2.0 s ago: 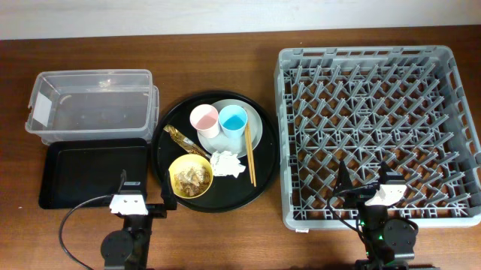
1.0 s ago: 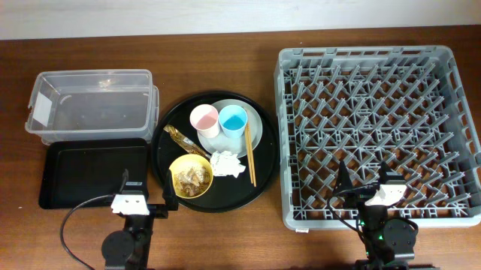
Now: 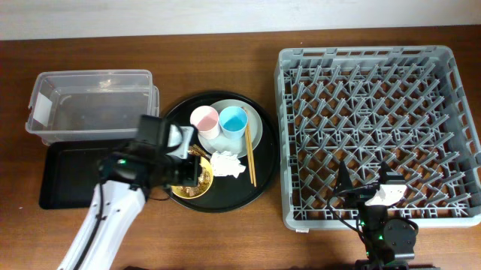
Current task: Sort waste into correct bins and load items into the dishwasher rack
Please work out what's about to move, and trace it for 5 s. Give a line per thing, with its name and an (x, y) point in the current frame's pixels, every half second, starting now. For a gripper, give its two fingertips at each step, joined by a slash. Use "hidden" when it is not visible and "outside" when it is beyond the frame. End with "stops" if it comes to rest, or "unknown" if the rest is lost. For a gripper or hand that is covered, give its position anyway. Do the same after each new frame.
yellow bowl: (191, 176) (191, 176) (169, 171) (146, 165) (124, 160) (103, 157) (92, 158) (96, 154) (139, 152) (186, 166) (178, 175)
food scraps: (192, 181) hidden hidden hidden (122, 164) (104, 185) stops
left gripper: (197, 159)/(195, 185) (204, 175)/(213, 182) (180, 166)/(187, 172) (155, 156)/(160, 162) (130, 146)/(134, 151) (98, 152)/(104, 154) (84, 154)/(90, 156) (87, 150)/(94, 151) (138, 147)/(143, 148) (196, 162)/(201, 166) (195, 170)/(199, 180)

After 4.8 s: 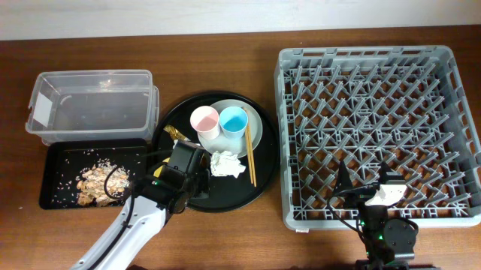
yellow bowl: (174, 173) (184, 176) (186, 177) (187, 177) (188, 179) (189, 180) (190, 181) (191, 182) (195, 184) (200, 186) (204, 187)
crumpled white napkin: (227, 164) (227, 164) hidden hidden hidden hidden hidden (116, 116) stops
gold and brown wrapper: (188, 146) (188, 146) (188, 146) (187, 146) (187, 147) (187, 148) (188, 148) (188, 148) (185, 144) (181, 138) (149, 118)
left gripper: (188, 178)/(194, 182) (207, 158)/(206, 177) (219, 157)/(222, 174) (213, 154)/(222, 164) (143, 123)/(154, 126) (126, 116)/(138, 120) (145, 127)/(157, 136) (163, 137)/(177, 152) (165, 134)/(176, 147) (162, 128)/(170, 137) (136, 112)/(143, 118)

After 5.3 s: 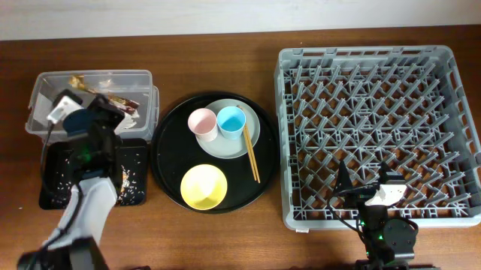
gold and brown wrapper: (104, 94) (117, 119) stops
blue cup: (231, 121) (231, 121) (231, 121) (231, 121) (231, 121) hidden hidden hidden (289, 69) (290, 82) (307, 78)
left gripper: (98, 94)/(106, 99) (128, 121)/(147, 141) (113, 113)/(135, 140) stops
right gripper: (342, 161)/(384, 162) (342, 161)/(384, 162) (342, 149)/(386, 144) (280, 150)/(309, 135) (229, 149)/(245, 127) (224, 142)/(236, 124) (225, 137)/(234, 125) (239, 122)/(245, 116) (291, 73)/(296, 67) (300, 83)/(302, 79) (310, 94)/(314, 88)

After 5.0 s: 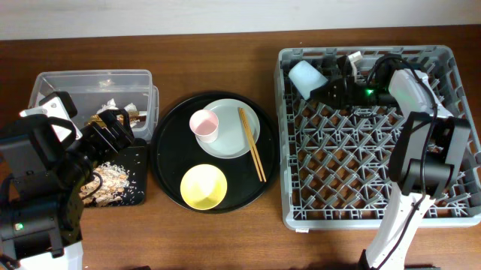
blue cup: (307, 79) (309, 74) (309, 73) (312, 70) (322, 61) (283, 84) (294, 92) (299, 105) stops
right gripper: (310, 94)/(314, 89) (303, 94)/(318, 81) (291, 85)/(303, 71) (298, 78)/(305, 73) (310, 70)/(316, 65) (293, 94)/(297, 89) (303, 105)/(307, 99) (320, 109)/(326, 98) (225, 154)/(237, 134) (200, 151)/(214, 132) (203, 146)/(213, 130)

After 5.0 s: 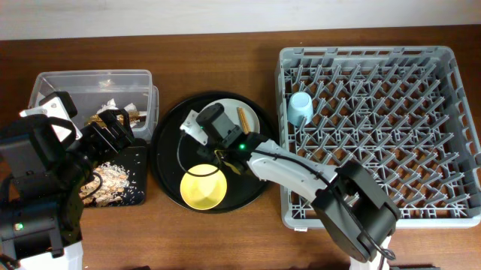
pink cup: hidden hidden (295, 127) (294, 126) (296, 129) (301, 136) stops
wooden chopstick: (253, 144) (253, 144) (253, 144) (253, 144) (253, 144) (253, 144) (253, 144) (253, 144) (253, 144) (253, 144) (240, 153)
wooden chopstick: (250, 144) (250, 144) (250, 144) (250, 144) (250, 144) (250, 144) (250, 144) (249, 144) (249, 144) (249, 144) (223, 164)
right gripper: (203, 146)/(213, 130) (229, 138)/(234, 131) (288, 131)/(291, 126) (298, 135)/(301, 130) (307, 139)/(311, 133) (335, 137)/(340, 131) (316, 141)/(325, 129) (292, 146)/(301, 134) (269, 150)/(278, 141) (247, 154)/(255, 148) (256, 157)/(260, 153)

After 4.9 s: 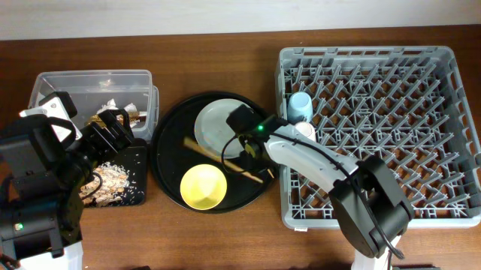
wooden chopstick: (229, 159) (306, 111) (331, 108) (325, 124) stops
wooden chopstick: (224, 163) (219, 171) (217, 173) (217, 173) (217, 173) (217, 173) (218, 169) (219, 163) (212, 166) (207, 171) (207, 170)
right gripper: (247, 163)/(252, 158) (310, 123)/(316, 121) (311, 124)/(318, 120) (271, 143)/(280, 133) (250, 175)/(258, 165) (245, 184)/(250, 176) (244, 181)/(247, 174) (243, 178)/(247, 174) (241, 180)/(245, 174) (238, 182)/(242, 175) (234, 184)/(239, 178)

